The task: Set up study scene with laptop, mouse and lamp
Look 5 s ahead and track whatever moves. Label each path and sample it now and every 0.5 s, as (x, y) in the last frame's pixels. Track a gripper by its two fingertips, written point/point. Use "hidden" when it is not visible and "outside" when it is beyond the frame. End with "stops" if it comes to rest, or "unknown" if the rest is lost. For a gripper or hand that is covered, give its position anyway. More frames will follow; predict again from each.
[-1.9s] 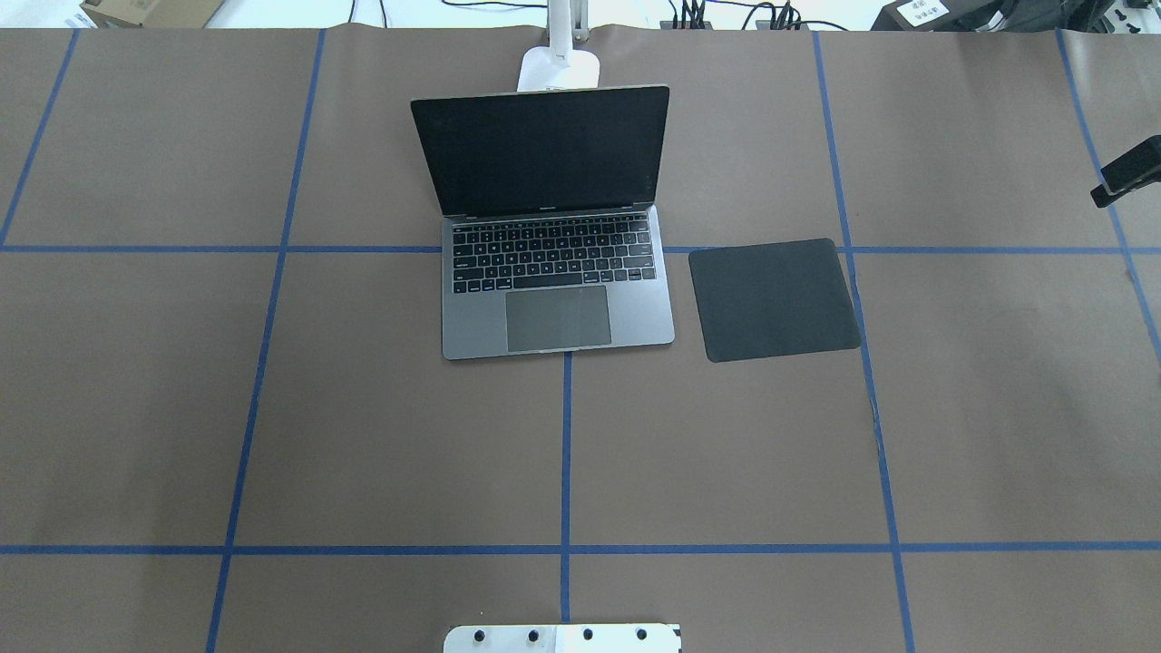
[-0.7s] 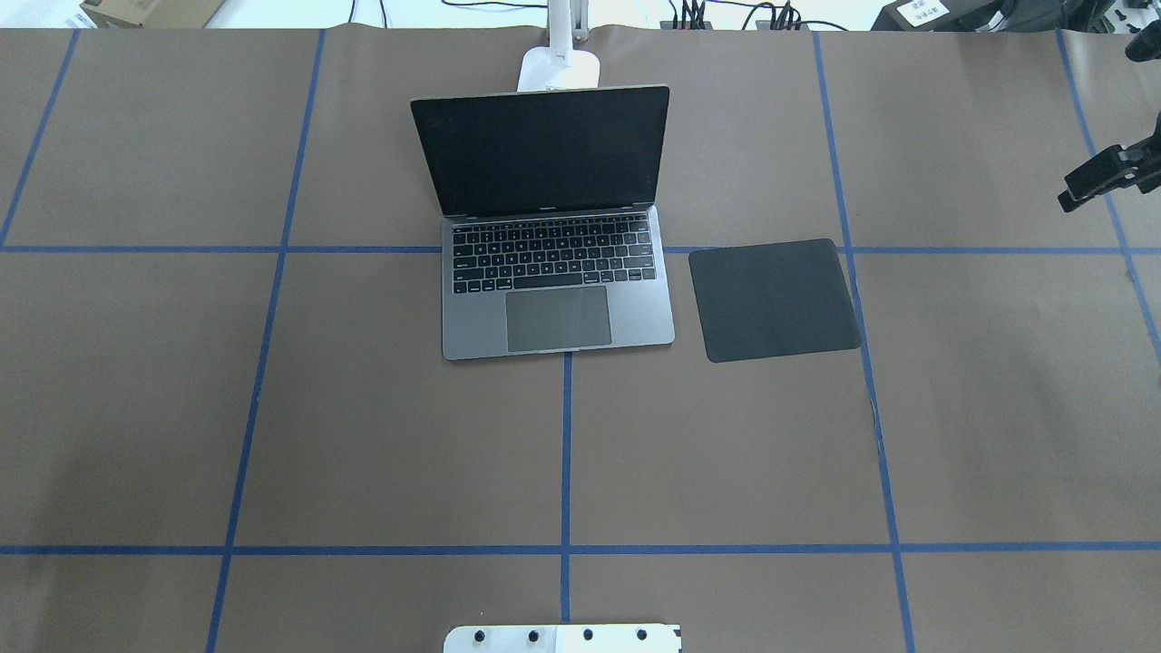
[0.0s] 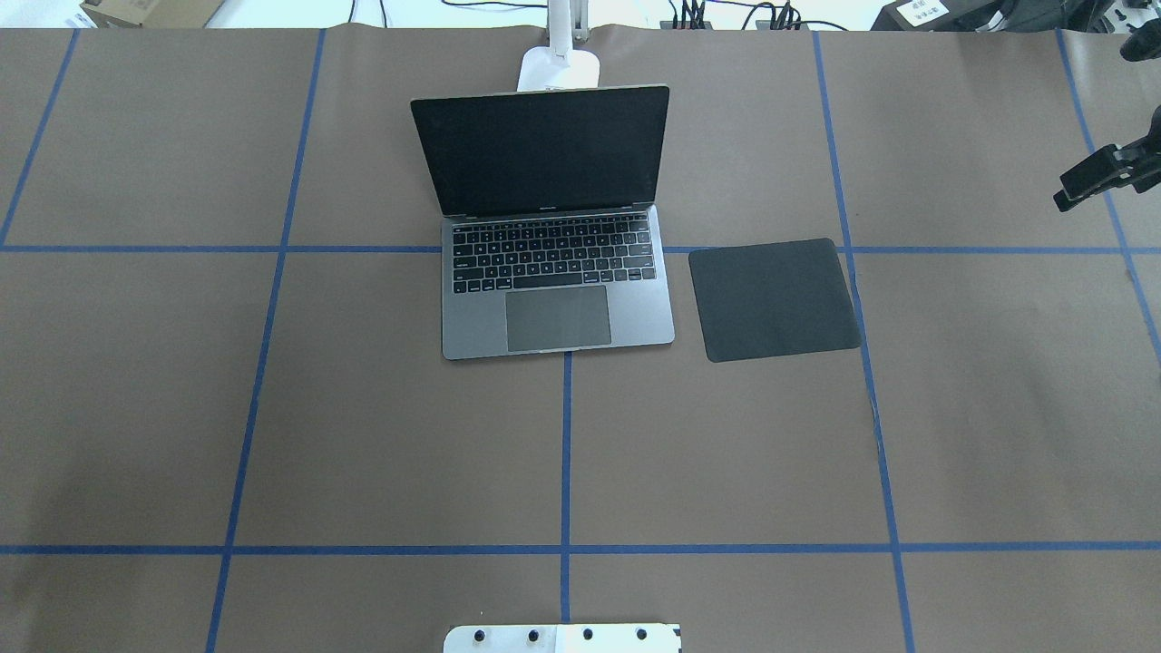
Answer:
white computer mouse: hidden hidden hidden hidden hidden hidden hidden (167, 553) (282, 488) (446, 405) (607, 342)
robot's left gripper: outside outside outside outside outside outside outside (99, 604)/(141, 596) (251, 487)/(294, 483) (423, 408)/(469, 407) (594, 340)/(640, 339)
robot's right gripper: (1062, 204)/(1134, 187) (1061, 202)/(1133, 185) (1060, 200)/(1133, 182) (1060, 200)/(1132, 182) (1056, 200)/(1129, 183) (1048, 205)/(1120, 188) (1035, 215)/(1106, 199) (1022, 224)/(1092, 208) (1017, 224)/(1087, 209) stops

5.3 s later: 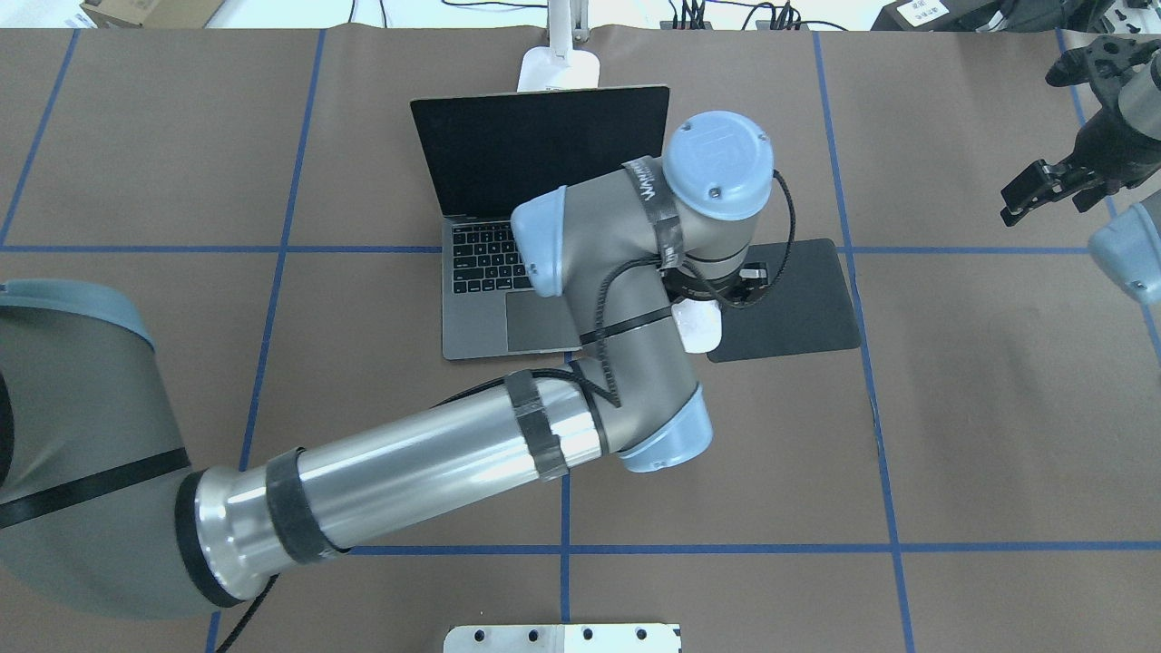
white computer mouse: (697, 307) hidden hidden hidden hidden hidden (749, 308) hidden hidden (749, 308) (749, 308)
robot's left gripper: (667, 309)/(713, 309) (722, 296)/(765, 300) (734, 306)/(776, 309) (732, 310)/(773, 310) (732, 311)/(774, 309) (727, 310)/(775, 309) (725, 307)/(780, 305) (727, 280)/(786, 277) (611, 253)/(673, 254) (364, 237)/(427, 249) (84, 211)/(149, 233)
robot's right gripper: (1009, 219)/(1078, 206) (1004, 217)/(1072, 206) (997, 220)/(1063, 209) (993, 220)/(1060, 210) (992, 220)/(1057, 210) (991, 219)/(1057, 210) (990, 219)/(1056, 209) (989, 216)/(1055, 207) (985, 211)/(1050, 202) (982, 207)/(1048, 198) (984, 202)/(1050, 191)

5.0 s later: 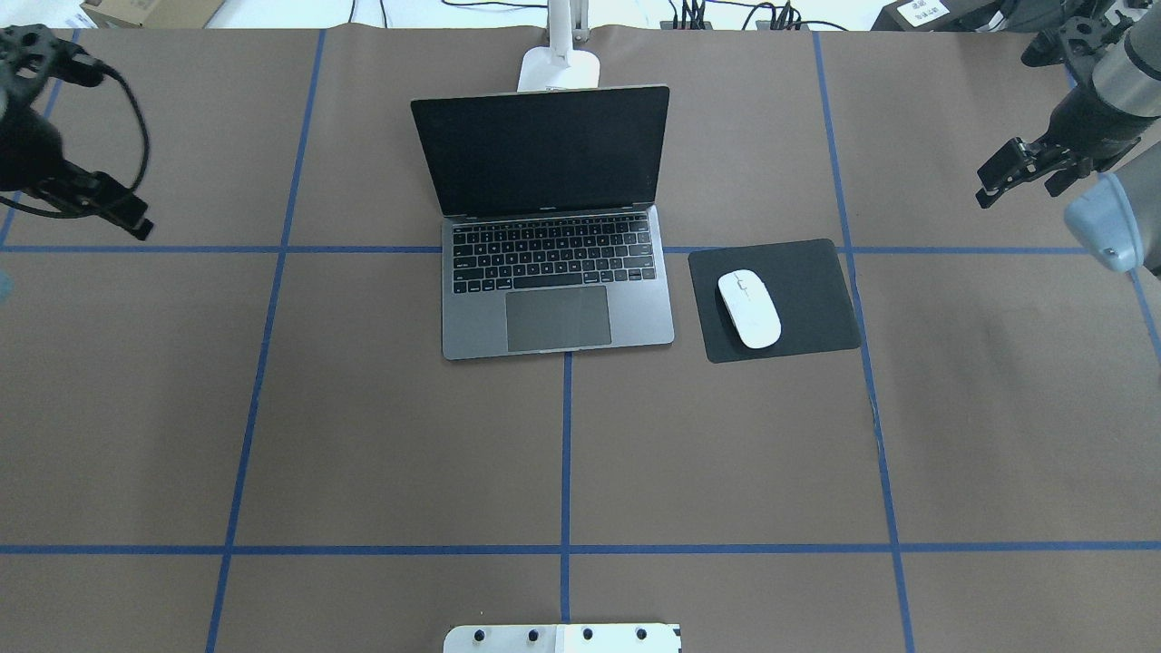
robot's left gripper: (79, 211)/(145, 233) outside outside outside outside outside outside outside outside outside outside
robot's right gripper: (984, 202)/(1050, 191) (1007, 197)/(1074, 186) (1043, 208)/(1112, 196) (1059, 220)/(1128, 207) (1073, 230)/(1142, 219) (1121, 243)/outside (1129, 242)/outside (1130, 242)/outside (1131, 241)/outside (1143, 258)/outside outside

